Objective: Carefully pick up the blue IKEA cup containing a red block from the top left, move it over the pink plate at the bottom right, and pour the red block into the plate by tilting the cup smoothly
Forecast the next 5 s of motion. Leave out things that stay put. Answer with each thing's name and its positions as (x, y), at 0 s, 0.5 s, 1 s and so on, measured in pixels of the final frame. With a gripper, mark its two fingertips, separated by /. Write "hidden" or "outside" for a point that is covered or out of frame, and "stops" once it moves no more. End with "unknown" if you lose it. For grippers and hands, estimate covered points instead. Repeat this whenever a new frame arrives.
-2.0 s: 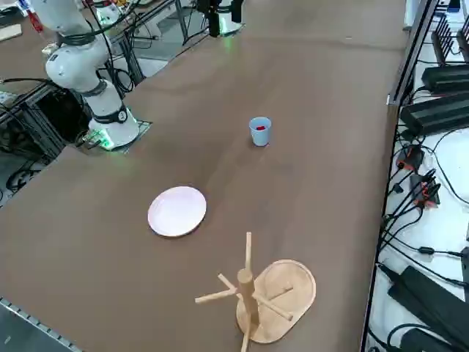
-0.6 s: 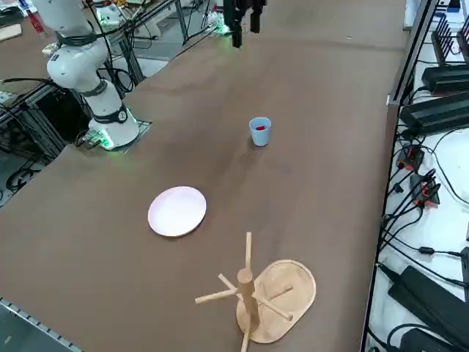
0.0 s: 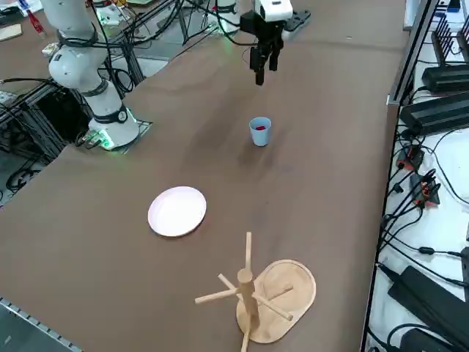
gripper: (259, 83)/(273, 70) (257, 102)/(268, 89) (255, 108)/(266, 94) (254, 112)/(265, 99) (257, 115)/(267, 102) (259, 119)/(269, 106) (259, 123)/(269, 110) (259, 124)/(269, 111) (259, 127)/(268, 114) (259, 127)/(268, 116) (258, 129)/(266, 118)

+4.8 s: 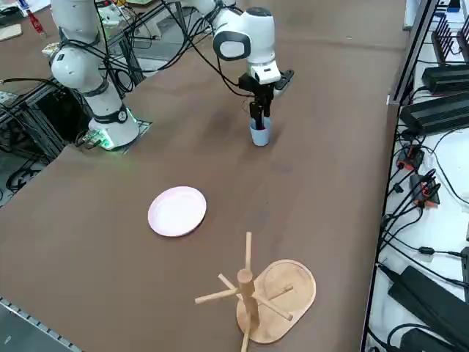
blue cup: (260, 131) (260, 131) (260, 131) (260, 131) (260, 131) (260, 131) (259, 130) (257, 128) (256, 127) (239, 131) (222, 136)
red block: (260, 132) (260, 132) (260, 132) (260, 132) (260, 132) (260, 132) (259, 130) (258, 129) (257, 127) (241, 131) (224, 135)
gripper: (259, 128)/(267, 117) (256, 131)/(264, 121) (257, 131)/(263, 122) (257, 131)/(263, 123) (258, 130)/(263, 123) (260, 129)/(265, 123) (263, 126)/(263, 125) (263, 126)/(263, 125) (261, 120)/(261, 120) (252, 117)/(252, 116) (236, 119)/(236, 118)

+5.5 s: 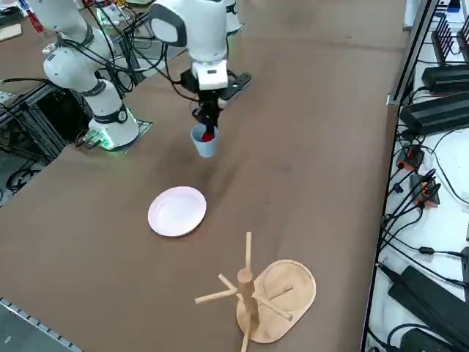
blue cup: (204, 140) (187, 155) (183, 158) (180, 161) (176, 164) (177, 165) (177, 165) (178, 165) (176, 165) stops
red block: (207, 139) (190, 154) (186, 157) (181, 160) (177, 163) (177, 165) (176, 166) (176, 168) (174, 169) stops
gripper: (211, 132)/(212, 132) (193, 145)/(193, 145) (190, 147)/(190, 147) (182, 153)/(182, 153) (179, 154)/(179, 153) (173, 149)/(173, 148) (176, 153)/(176, 152) (176, 155)/(177, 154) (174, 158)/(174, 157) stops

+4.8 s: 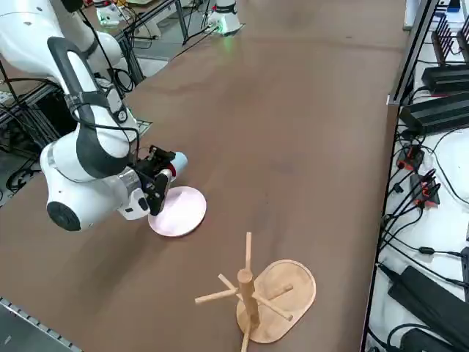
red block: (171, 170) (171, 171) (171, 171) (170, 171) (167, 170) (166, 172) hidden hidden (166, 208) (168, 216) (169, 222)
gripper: (172, 158)/(172, 157) (171, 154)/(171, 153) (172, 158)/(172, 157) (171, 159)/(171, 159) (167, 160)/(167, 159) (165, 162)/(165, 162) (165, 160)/(165, 160) (162, 158)/(162, 157) (161, 159)/(161, 159) (160, 162)/(160, 161) (172, 165)/(172, 164)

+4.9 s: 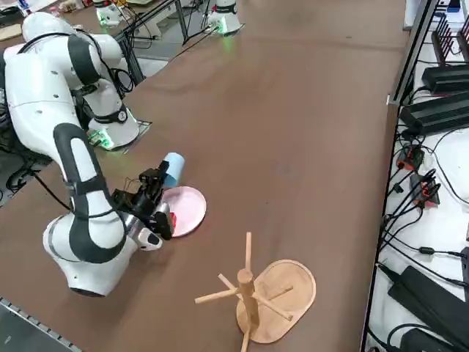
blue cup: (171, 169) (192, 161) (213, 152) (234, 144) (238, 134) (242, 124) (246, 121) (250, 126) (254, 131) stops
gripper: (167, 166)/(167, 165) (194, 148)/(194, 147) (221, 138)/(222, 137) (238, 136)/(238, 135) (245, 127)/(245, 127) (250, 115)/(250, 115) (254, 111)/(255, 111) (257, 123)/(258, 123) (262, 127)/(262, 127) (262, 127)/(264, 126) (259, 128)/(268, 125)

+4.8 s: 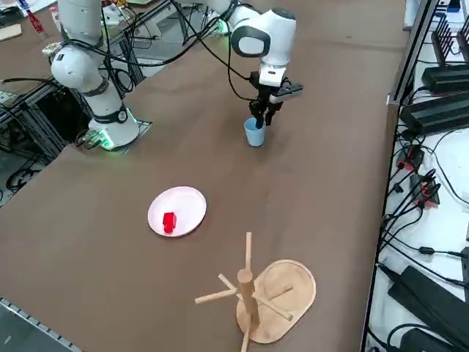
gripper: (260, 128)/(266, 126) (263, 125)/(274, 121) (271, 112)/(289, 104) (281, 103)/(299, 91) (258, 111)/(274, 95) (240, 74)/(260, 57) (234, 61)/(254, 46) (227, 58)/(248, 42) (227, 53)/(248, 38) (227, 50)/(248, 35) (229, 48)/(249, 33)

